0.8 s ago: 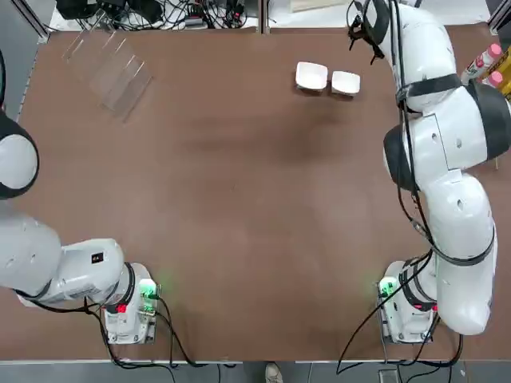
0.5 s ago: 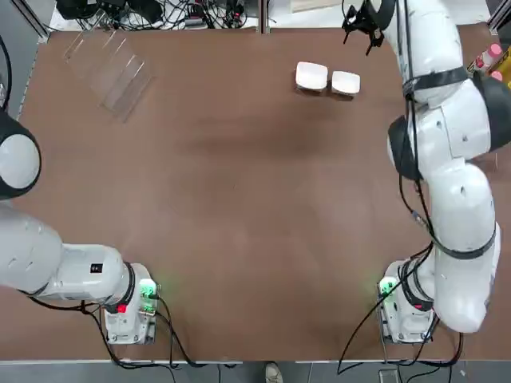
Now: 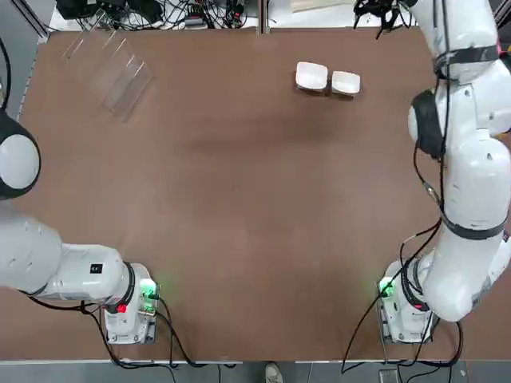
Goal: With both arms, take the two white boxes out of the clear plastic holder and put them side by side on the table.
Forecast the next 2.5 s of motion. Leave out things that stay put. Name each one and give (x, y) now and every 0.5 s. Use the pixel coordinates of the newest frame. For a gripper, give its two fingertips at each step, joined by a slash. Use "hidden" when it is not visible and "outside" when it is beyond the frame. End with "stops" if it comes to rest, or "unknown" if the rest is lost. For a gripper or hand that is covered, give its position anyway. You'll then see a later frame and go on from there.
right gripper: (354, 29)/(377, 39) (366, 12)/(390, 19) outside outside outside outside

